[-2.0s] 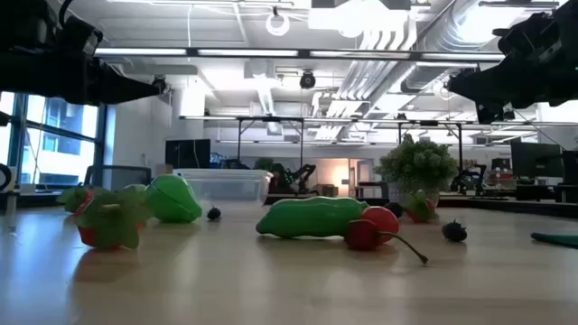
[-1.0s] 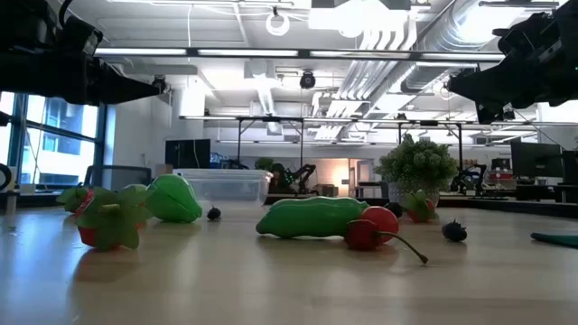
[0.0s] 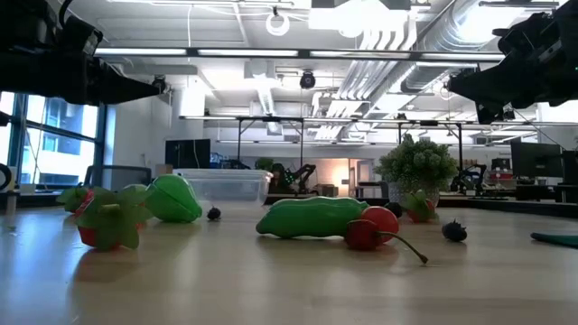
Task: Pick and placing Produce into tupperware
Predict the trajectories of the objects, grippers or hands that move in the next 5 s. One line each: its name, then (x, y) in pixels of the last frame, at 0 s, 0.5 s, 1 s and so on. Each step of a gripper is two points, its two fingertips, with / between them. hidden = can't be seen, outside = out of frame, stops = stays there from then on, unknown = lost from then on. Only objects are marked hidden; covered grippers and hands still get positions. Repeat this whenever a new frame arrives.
clear plastic container: (223, 188) (223, 188) (223, 188) (223, 188) (223, 188) (223, 188) (229, 188) (238, 188) (247, 188) (255, 188) (266, 188)
robot's left gripper: (160, 91)/(160, 91) (160, 91)/(160, 91) (160, 89)/(160, 89) (159, 75)/(159, 75) (158, 61)/(158, 61) (158, 61)/(158, 61) (159, 75)/(159, 75) (158, 84)/(158, 84) stops
robot's right gripper: (449, 89)/(449, 89) (449, 89)/(449, 89) (447, 76)/(447, 76) (446, 41)/(446, 41) (459, 5)/(459, 5) (392, 12)/(392, 12) (305, 64)/(305, 64) (254, 136)/(254, 136) (258, 190)/(258, 190) (268, 195)/(268, 195) (293, 198)/(293, 198)

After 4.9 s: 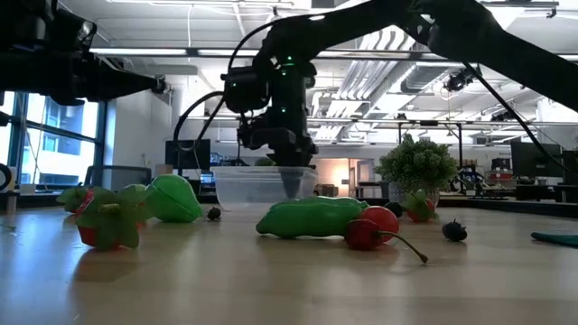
clear plastic container: (265, 188) (269, 187) (272, 187) (274, 187) (275, 187) (284, 188) stops
robot's left gripper: (159, 84)/(159, 84) (158, 84)/(158, 84) (158, 84)/(158, 84) (158, 84)/(158, 84) (158, 84)/(158, 84) (158, 84)/(158, 84) (152, 46)/(152, 46) (165, 33)/(165, 33) (160, 55)/(160, 55) (156, 58)/(156, 58) (156, 77)/(156, 77)
robot's right gripper: (292, 198)/(292, 198) (309, 212)/(309, 212) (303, 204)/(303, 204) (300, 190)/(300, 190) (307, 190)/(307, 190) (322, 186)/(322, 186) (301, 164)/(301, 164) (300, 49)/(300, 49) (378, 43)/(378, 43) (424, 91)/(424, 91) (419, 88)/(419, 88)

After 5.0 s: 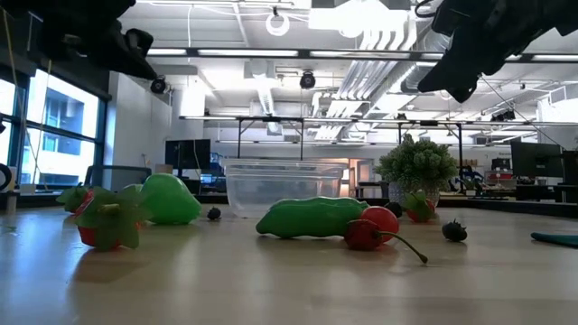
red toy strawberry: (419, 207) (419, 207) (419, 207) (419, 207) (419, 207) (419, 207) (419, 207) (421, 208) (427, 208) (433, 209) (437, 209)
robot's right gripper: (419, 88)/(419, 88) (425, 91)/(423, 100) (428, 77)/(427, 91) (437, 76)/(436, 88) (436, 126)/(442, 130) (434, 170)/(444, 171) (408, 164)/(427, 169) (409, 204)/(429, 205) (408, 214)/(428, 214) (419, 217)/(434, 217) (417, 216)/(430, 216)

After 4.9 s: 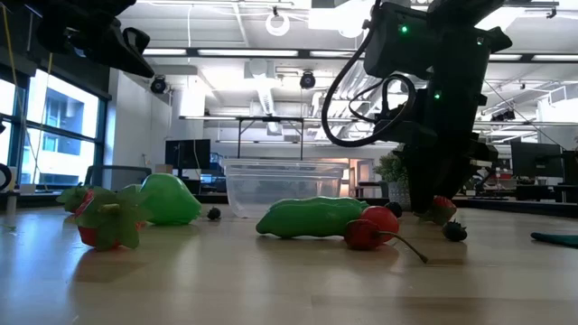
robot's right gripper: (417, 216)/(431, 216) (416, 215)/(426, 215) (406, 213)/(415, 213) (401, 185)/(412, 185) (425, 185)/(441, 185) (420, 184)/(440, 185) (415, 182)/(436, 183) (418, 192)/(442, 194) (414, 199)/(448, 200) (411, 216)/(452, 216) (412, 217)/(448, 217)

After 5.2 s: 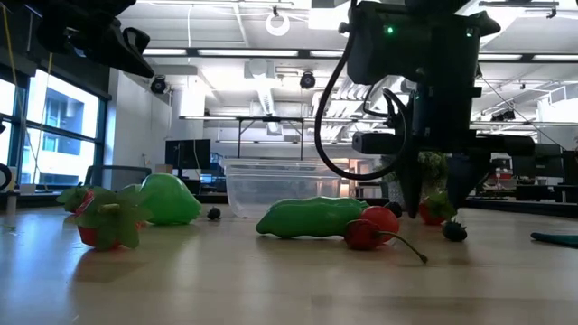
red toy strawberry: (435, 209) (433, 207) (397, 169) (339, 106) (307, 106) (293, 150) (289, 146) (281, 185) (280, 200) stops
robot's right gripper: (414, 218)/(445, 218) (417, 218)/(440, 218) (401, 197)/(423, 200) (326, 104)/(341, 112) (280, 95)/(291, 104) (277, 156)/(286, 162) (279, 151)/(286, 154) (275, 191)/(281, 190) (274, 198)/(281, 196) (274, 189)/(283, 187) (295, 118)/(306, 119)

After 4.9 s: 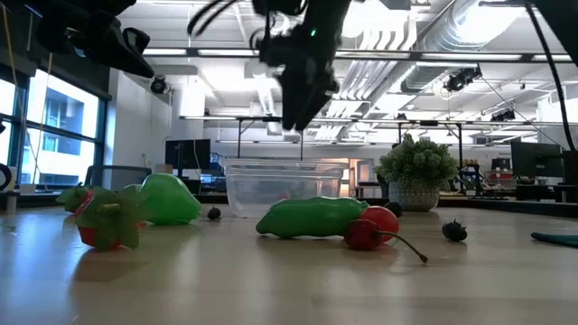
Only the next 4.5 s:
dark toy berry: (393, 210) (393, 210) (393, 210) (393, 210) (393, 210) (393, 210) (393, 210) (371, 175) (349, 139) (327, 104)
robot's right gripper: (288, 128)/(298, 130) (333, 133)/(348, 134) (388, 176)/(403, 181) (382, 193)/(396, 198) (384, 216)/(397, 218) (383, 219)/(395, 220) (387, 220)/(395, 220) (388, 220)/(393, 220) (374, 192)/(378, 193) (321, 107)/(325, 110)

